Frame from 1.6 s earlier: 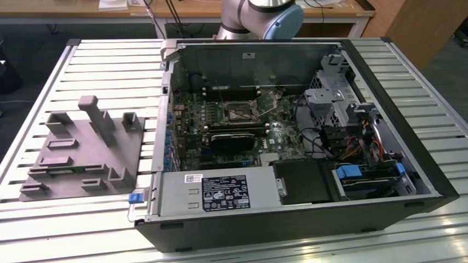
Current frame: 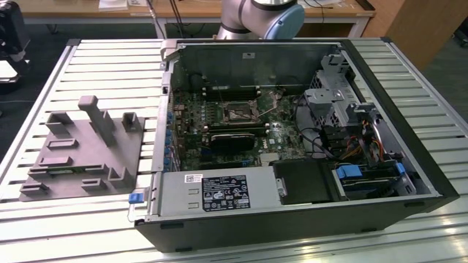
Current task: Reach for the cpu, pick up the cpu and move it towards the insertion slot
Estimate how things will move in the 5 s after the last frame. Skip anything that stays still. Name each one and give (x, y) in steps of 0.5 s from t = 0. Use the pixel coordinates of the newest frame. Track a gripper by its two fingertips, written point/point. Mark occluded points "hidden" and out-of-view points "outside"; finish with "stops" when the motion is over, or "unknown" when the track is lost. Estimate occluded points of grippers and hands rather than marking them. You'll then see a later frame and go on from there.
silver CPU chip: (3, 72) (15, 72) (26, 71) (39, 70) (50, 70) (62, 69) (75, 69) (87, 69) (99, 69) (113, 68) (125, 68)
gripper: (31, 73)/outside (43, 72)/(12, 73) (55, 72)/(24, 73) (67, 72)/(36, 73) (77, 72)/(47, 72) (88, 71)/(58, 72) (99, 71)/(70, 72) (111, 71)/(82, 72) (124, 70)/(95, 71) (136, 70)/(107, 71) (148, 69)/(120, 70)

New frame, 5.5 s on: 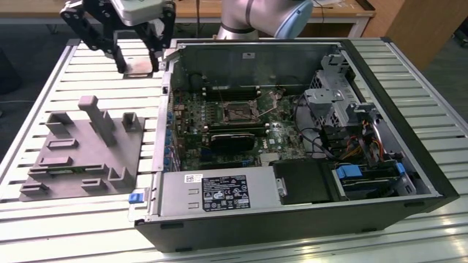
silver CPU chip: (138, 67) (151, 67) (163, 66) (176, 66) (189, 65) (203, 64) (215, 64) (225, 64) (235, 64) (238, 63) (239, 61)
gripper: (160, 69)/(132, 70) (172, 69)/(144, 70) (184, 68)/(157, 69) (196, 68)/(169, 69) (208, 68)/(181, 69) (219, 67)/(193, 68) (231, 67)/(205, 68) (242, 67)/(216, 67) (250, 66)/(225, 67) (253, 66)/(228, 66) (254, 64)/(229, 65)

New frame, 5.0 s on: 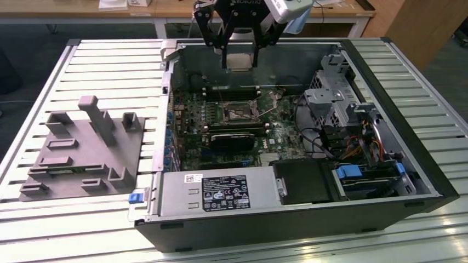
gripper: (254, 64)/(229, 65) (253, 63)/(229, 64) (253, 62)/(229, 63) (252, 62)/(228, 62) (251, 61)/(228, 62) (251, 60)/(228, 61) (251, 61)/(228, 61) (253, 62)/(231, 63) (257, 64)/(236, 64) (259, 65)/(238, 65) (259, 66)/(239, 67)

